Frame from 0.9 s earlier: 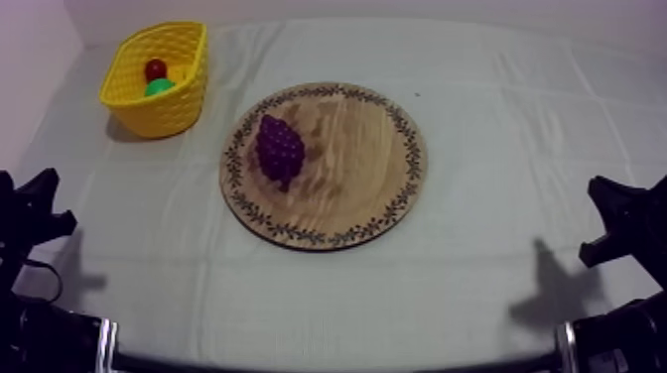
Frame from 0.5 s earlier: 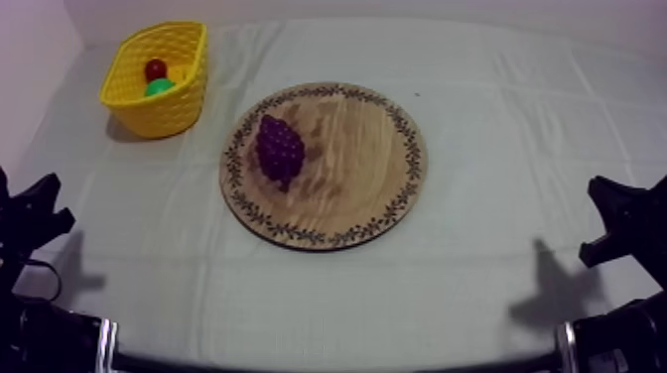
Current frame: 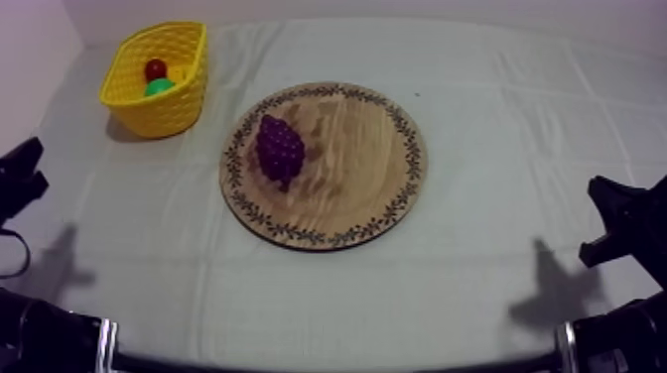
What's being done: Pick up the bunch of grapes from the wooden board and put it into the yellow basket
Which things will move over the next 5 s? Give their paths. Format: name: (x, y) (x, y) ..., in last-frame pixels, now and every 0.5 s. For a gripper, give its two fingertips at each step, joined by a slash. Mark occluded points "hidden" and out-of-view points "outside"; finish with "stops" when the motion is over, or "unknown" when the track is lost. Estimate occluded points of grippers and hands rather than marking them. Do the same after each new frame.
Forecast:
purple bunch of grapes: (279, 151) (279, 151) (279, 151) (279, 151) (279, 151) (279, 151) (279, 151) (279, 151) (279, 151) (277, 152) (253, 138)
robot's left gripper: (43, 149)/(43, 149) (25, 55)/(25, 55) outside outside (233, 6)/(233, 6) (223, 54)/(261, 54) (208, 88)/(281, 88) (232, 129)/(300, 131) (246, 145)/(310, 149) (259, 149)/(303, 154) (246, 128)/(288, 134)

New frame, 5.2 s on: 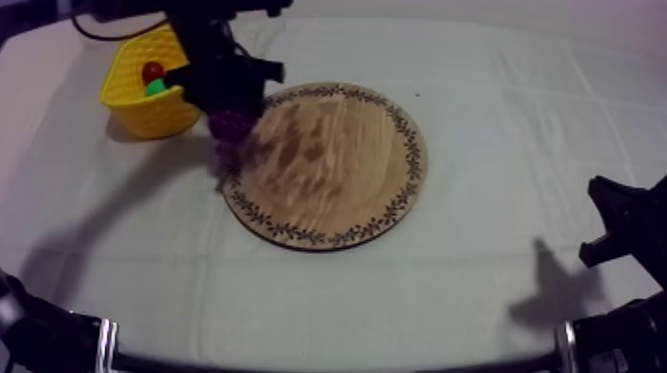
purple bunch of grapes: (231, 122) (146, 68) (146, 22) (163, 55) (170, 72) stops
green toy fruit: (160, 93) (160, 93) (160, 93) (157, 93) (145, 92) (143, 100) stops
robot's left gripper: (219, 114)/(262, 120) (142, 59)/(182, 64) (138, 19)/(176, 17) (159, 56)/(194, 54) (149, 64)/(196, 59) (130, 32)/(165, 24) outside (26, 70)/(26, 70) (50, 163)/(50, 163) (58, 179)/(58, 179) (55, 179)/(55, 179)

